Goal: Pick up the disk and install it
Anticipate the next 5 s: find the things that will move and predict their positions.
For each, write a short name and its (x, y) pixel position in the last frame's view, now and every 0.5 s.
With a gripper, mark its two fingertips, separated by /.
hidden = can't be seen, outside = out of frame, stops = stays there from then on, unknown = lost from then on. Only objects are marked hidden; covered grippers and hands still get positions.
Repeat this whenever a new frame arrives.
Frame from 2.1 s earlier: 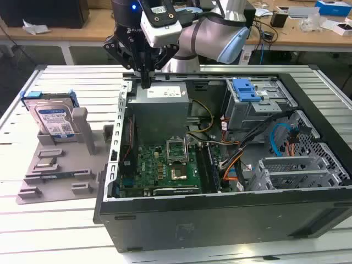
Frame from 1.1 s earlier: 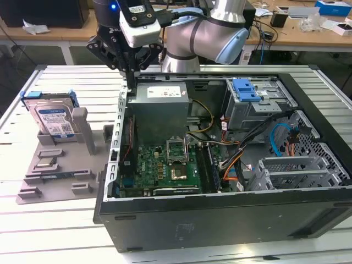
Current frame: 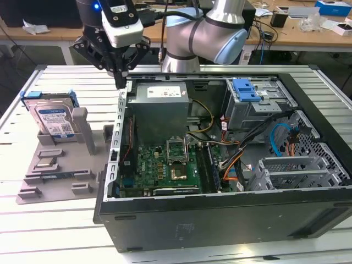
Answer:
gripper: (118, 84)/(118, 84) (113, 84)/(113, 84) (108, 84)/(108, 84) (105, 84)/(104, 84) (101, 84)/(101, 84) (97, 85)/(96, 85) (93, 85)/(93, 85) (89, 85)/(89, 85) (85, 85)/(85, 85) (81, 85)/(81, 85) (77, 85)/(77, 85)

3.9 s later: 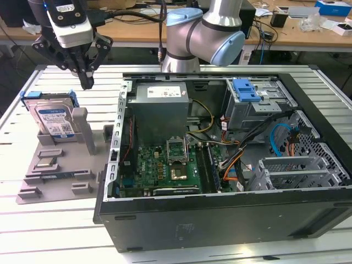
gripper: (85, 85)/(85, 85) (82, 85)/(81, 85) (78, 85)/(78, 85) (74, 85)/(74, 85) (69, 85)/(68, 85) (66, 85)/(66, 85) (61, 85)/(61, 85) (57, 85)/(56, 85) (52, 85)/(52, 85) (46, 85)/(46, 85) (39, 85)/(39, 85)

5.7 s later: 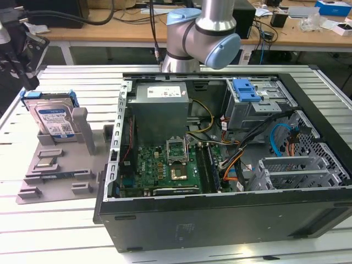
gripper: (30, 86)/(30, 86) (23, 86)/(23, 86) (15, 86)/(15, 86) (8, 87)/(8, 87) (2, 88)/(2, 88) stops

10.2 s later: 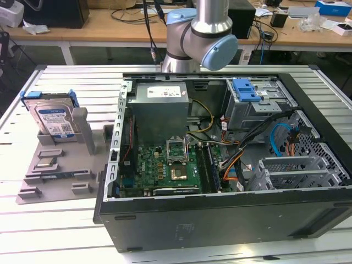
gripper: outside outside outside outside outside outside (1, 82)/outside (6, 80)/outside (11, 78)/(2, 90) (16, 77)/(7, 88) (20, 78)/(13, 89)

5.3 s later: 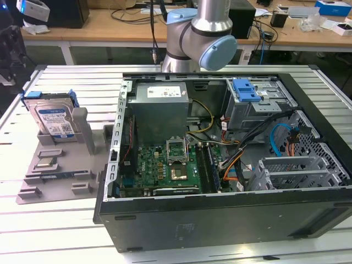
gripper: (24, 81)/(18, 92) (33, 87)/(28, 98) (37, 89)/(33, 100) (39, 92)/(35, 103) (41, 97)/(38, 107) (44, 100)/(41, 111) (46, 102)/(44, 113) (47, 104)/(44, 114) stops

